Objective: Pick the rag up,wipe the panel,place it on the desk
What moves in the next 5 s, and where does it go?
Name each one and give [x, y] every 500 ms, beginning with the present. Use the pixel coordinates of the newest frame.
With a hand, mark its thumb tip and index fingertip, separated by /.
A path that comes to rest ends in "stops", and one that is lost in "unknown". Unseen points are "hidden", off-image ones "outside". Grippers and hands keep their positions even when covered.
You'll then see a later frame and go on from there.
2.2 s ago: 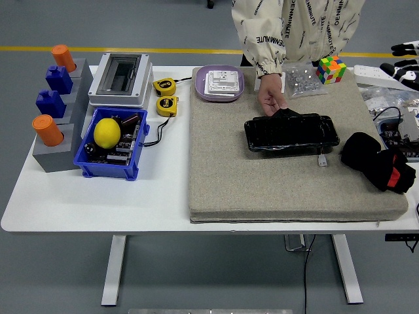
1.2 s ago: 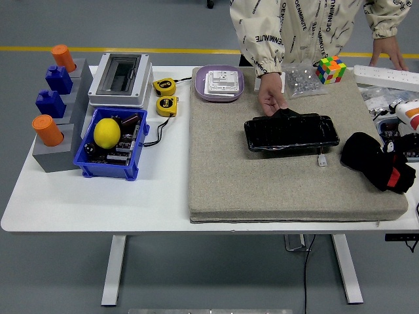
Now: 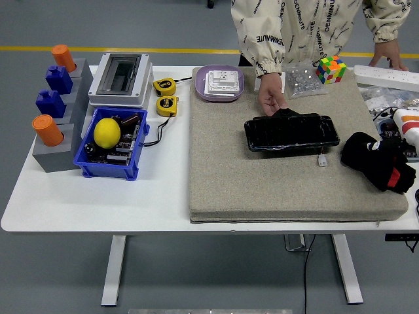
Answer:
black rag with red patch: [378, 162] [378, 162] [378, 162] [378, 162] [375, 163] [375, 162] [373, 162] [373, 164] [378, 159] [380, 151] [376, 140]
white robot hand: [366, 148]/[380, 116] [357, 155]/[372, 124] [356, 158]/[371, 128] [355, 163]/[369, 135] [350, 169]/[365, 143] [350, 164]/[364, 138] [353, 168]/[363, 142] [354, 168]/[365, 144] [361, 163]/[370, 139] [365, 155]/[373, 130] [362, 143]/[369, 118]

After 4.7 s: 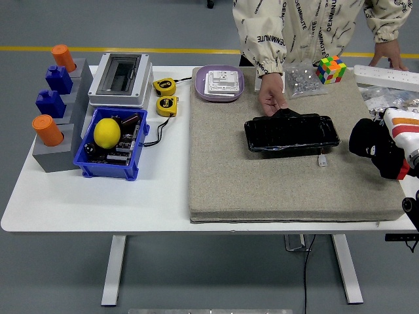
black rag with red patch: [380, 148] [373, 134] [352, 128] [338, 132] [338, 127] [342, 123] [335, 128] [330, 130] [315, 128] [294, 132] [272, 134]
white robot hand: [366, 150]/[374, 126] [359, 138]/[365, 113] [338, 132]/[344, 106] [325, 137]/[329, 111] [325, 132]/[327, 105] [329, 128]/[331, 103] [321, 134]/[323, 109] [316, 136]/[318, 110] [301, 134]/[302, 108] [280, 139]/[279, 113] [259, 142]/[254, 116]

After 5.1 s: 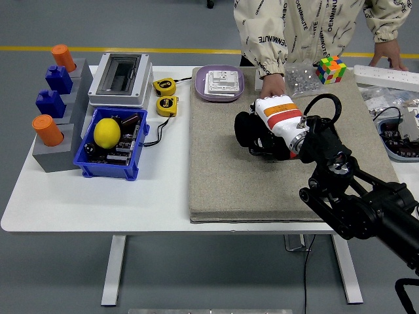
black rag with red patch: [268, 134] [259, 138] [282, 133] [302, 130] [326, 131] [348, 132] [364, 134] [365, 134] [351, 133] [334, 132] [311, 133]
white robot hand: [255, 143]/[249, 116] [247, 146]/[240, 120] [268, 139]/[262, 114] [290, 137]/[285, 111] [312, 138]/[309, 111] [335, 139]/[332, 112] [351, 140]/[349, 114] [351, 140]/[350, 113] [338, 139]/[336, 113] [320, 139]/[317, 113] [299, 141]/[296, 115]

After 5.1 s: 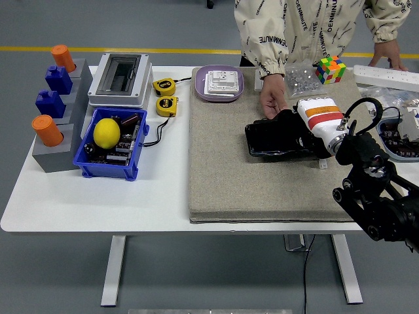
black rag with red patch: [306, 133] [282, 136] [259, 140] [262, 138] [288, 134] [318, 131] [346, 129] [361, 129] [361, 128] [350, 128] [330, 130]
white robot hand: [295, 141]/[292, 115] [270, 145]/[264, 120] [249, 150]/[240, 125] [252, 148]/[243, 123] [277, 140]/[269, 116] [307, 136]/[301, 112] [335, 134]/[331, 111] [351, 134]/[346, 110] [351, 134]/[347, 110] [339, 134]/[334, 110] [320, 136]/[314, 112]

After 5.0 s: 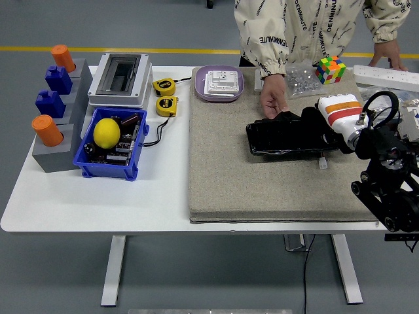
black rag with red patch: [330, 130] [291, 135] [269, 138] [260, 139] [280, 134] [314, 130] [346, 130] [372, 131] [389, 133] [391, 132] [386, 131]
white robot hand: [320, 136]/[314, 112] [283, 143]/[273, 120] [262, 147]/[250, 124] [253, 149]/[240, 126] [274, 143]/[261, 122] [306, 138]/[294, 117] [337, 137]/[327, 115] [363, 138]/[357, 114] [380, 139]/[380, 113] [383, 139]/[386, 111] [377, 138]/[379, 109]

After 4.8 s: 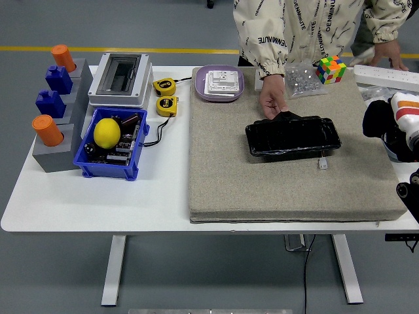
black rag with red patch: [390, 130] [379, 134] [382, 135] [383, 140] [378, 144] [370, 145] [370, 146] [367, 141] [366, 138] [367, 143] [370, 150]
white robot hand: [382, 136]/[386, 107] [370, 143]/[368, 113] [373, 144]/[370, 115] [374, 149]/[371, 120] [371, 152]/[370, 120] [363, 150]/[369, 114] [365, 150]/[369, 113] [364, 143]/[372, 107] [371, 134]/[384, 98] [385, 129]/[395, 91] [407, 124]/[401, 87]
human hand on the right: [370, 67]/[397, 72] [370, 67]/[397, 72] [370, 67]/[397, 72] [370, 67]/[397, 72] [370, 67]/[397, 72] [370, 67]/[397, 72] [372, 65]/[398, 70] [394, 47]/[395, 52] [339, 101]/[349, 113] [349, 122]/[372, 124] [359, 129]/[374, 132]

